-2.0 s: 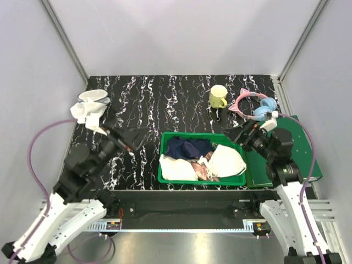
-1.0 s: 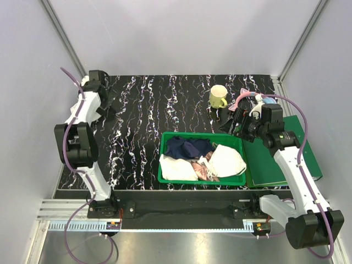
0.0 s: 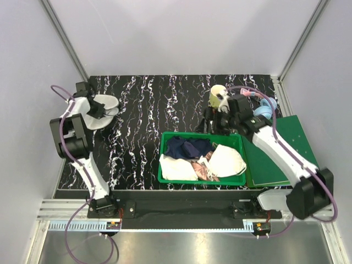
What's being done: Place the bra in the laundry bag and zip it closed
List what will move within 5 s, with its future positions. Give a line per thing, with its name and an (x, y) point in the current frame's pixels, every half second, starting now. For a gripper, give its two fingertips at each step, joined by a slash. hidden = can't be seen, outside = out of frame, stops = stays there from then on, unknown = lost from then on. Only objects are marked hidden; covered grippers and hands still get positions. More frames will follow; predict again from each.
white mesh laundry bag: (101, 112) (118, 133) (120, 136) (120, 137) (120, 137) (120, 138) (118, 139) (123, 135) (127, 135) stops
robot's left gripper: (105, 115)/(105, 115) (116, 140)/(118, 138) (108, 145)/(117, 137) (132, 125)/(144, 125) (133, 130)/(144, 135) (130, 134)/(140, 138) (130, 128)/(130, 128) (119, 110)/(119, 110) (120, 114)/(120, 114) (122, 114)/(123, 114) (123, 116)/(123, 116)
robot's right gripper: (195, 131)/(210, 133) (143, 125)/(156, 120) (135, 133)/(147, 129) (168, 121)/(184, 121) (179, 111)/(196, 110) (174, 119)/(189, 118) (170, 122)/(185, 122) (142, 126)/(154, 124) (137, 124)/(147, 120) (136, 146)/(143, 137) (142, 139)/(142, 139)

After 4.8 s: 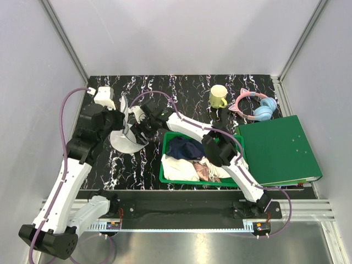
white mesh laundry bag: (127, 133) (129, 134) (129, 137) (128, 140) (128, 142) (127, 143) (124, 143) (122, 145) (118, 146) (115, 145) (112, 143)
robot's left gripper: (124, 114)/(124, 114) (111, 120)/(111, 120) (92, 149)/(105, 135) (117, 133)/(127, 125) (124, 128)/(136, 117) (130, 125)/(135, 118) (132, 118)/(132, 118) (125, 117)/(125, 117) (125, 122)/(125, 122) (125, 122)/(125, 122) (117, 119)/(117, 119)
robot's right gripper: (138, 145)/(145, 137) (147, 132)/(147, 132) (146, 120)/(146, 120) (142, 121)/(142, 121) (143, 122)/(143, 122) (143, 126)/(143, 126) (143, 131)/(148, 129) (135, 133)/(144, 124) (128, 135)/(135, 127) (124, 136)/(133, 130) (120, 129)/(129, 126)

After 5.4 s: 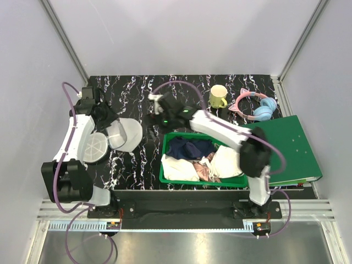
white bra: (227, 162) (227, 162) (227, 162) (227, 163) (225, 166) (225, 151) (220, 127) (207, 112) (198, 105) (194, 108) (193, 112)
robot's left gripper: (111, 124)/(118, 119) (141, 134)/(158, 133) (169, 155)/(185, 160) (167, 155)/(183, 160) (165, 153)/(180, 157) (162, 150)/(176, 152) (156, 141)/(170, 142) (157, 116)/(172, 112) (150, 111)/(166, 108) (163, 104)/(182, 106) (167, 103)/(186, 107)
robot's right gripper: (150, 138)/(164, 131) (195, 147)/(212, 147) (219, 145)/(237, 148) (215, 148)/(232, 148) (223, 154)/(227, 155) (227, 134)/(227, 134) (221, 104)/(221, 104) (204, 94)/(204, 94) (195, 87)/(195, 87) (188, 90)/(188, 90) (187, 92)/(187, 92)

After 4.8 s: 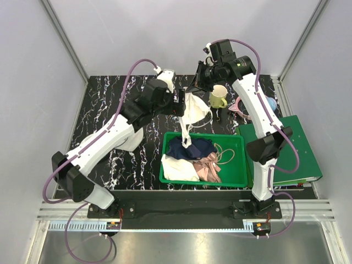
white bra: (194, 112) (193, 112) (192, 112) (178, 109) (180, 133) (182, 147) (184, 143) (183, 115) (159, 83) (144, 85) (167, 98)
robot's left gripper: (166, 103)/(185, 106) (169, 101)/(188, 104) (176, 102)/(186, 103) (167, 100)/(168, 100) (173, 123)/(173, 123) (179, 134)/(179, 135) (165, 128)/(173, 133) (160, 132)/(170, 133) (133, 117)/(148, 114) (114, 121)/(131, 114) (125, 111)/(140, 104)
robot's right gripper: (187, 92)/(187, 92) (187, 92)/(187, 92) (187, 93)/(187, 93) (178, 96)/(192, 100) (184, 121)/(194, 119) (178, 138)/(181, 137) (184, 134)/(184, 134) (187, 106)/(187, 106) (163, 74)/(163, 74) (147, 78)/(147, 78) (174, 95)/(174, 95)

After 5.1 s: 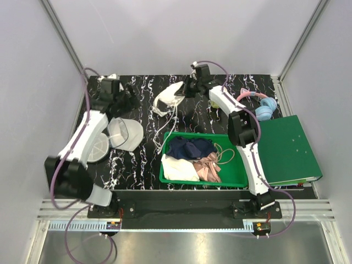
white bra: (170, 99) (172, 101) (172, 102) (172, 104) (173, 110) (172, 113) (173, 114) (173, 115) (173, 114) stops
robot's left gripper: (126, 111)/(142, 104) (146, 108)/(157, 103) (155, 116)/(163, 111) (160, 113)/(160, 113) (165, 103)/(165, 102) (170, 103)/(170, 103) (172, 104)/(172, 104) (172, 105)/(174, 104) (170, 109)/(176, 102) (160, 101)/(167, 94) (166, 108)/(171, 103)
robot's right gripper: (175, 96)/(175, 96) (179, 99)/(179, 99) (179, 99)/(179, 99) (179, 100)/(179, 100) (176, 109)/(176, 109) (176, 112)/(176, 112) (175, 109)/(183, 113) (176, 108)/(187, 114) (175, 109)/(186, 115) (172, 109)/(183, 113) (173, 109)/(182, 113)

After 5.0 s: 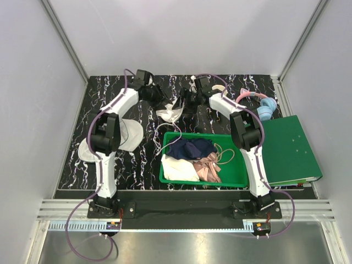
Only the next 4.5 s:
white bra: (170, 113) (169, 113) (169, 113) (168, 113) (170, 113) (170, 114) (169, 111) stops
robot's left gripper: (166, 108)/(171, 103) (164, 111)/(170, 105) (164, 113)/(168, 109) (167, 105)/(167, 105) (180, 100)/(181, 100) (179, 111)/(179, 111) (168, 116)/(178, 110) (155, 103)/(168, 96) (153, 140)/(168, 135) (150, 143)/(166, 138)
robot's right gripper: (173, 109)/(182, 113) (178, 110)/(180, 111) (179, 112)/(180, 112) (179, 111)/(179, 112) (178, 111)/(178, 111) (178, 113)/(178, 113) (177, 110)/(177, 110) (175, 106)/(175, 106) (176, 108)/(176, 109) (177, 110)/(177, 111)

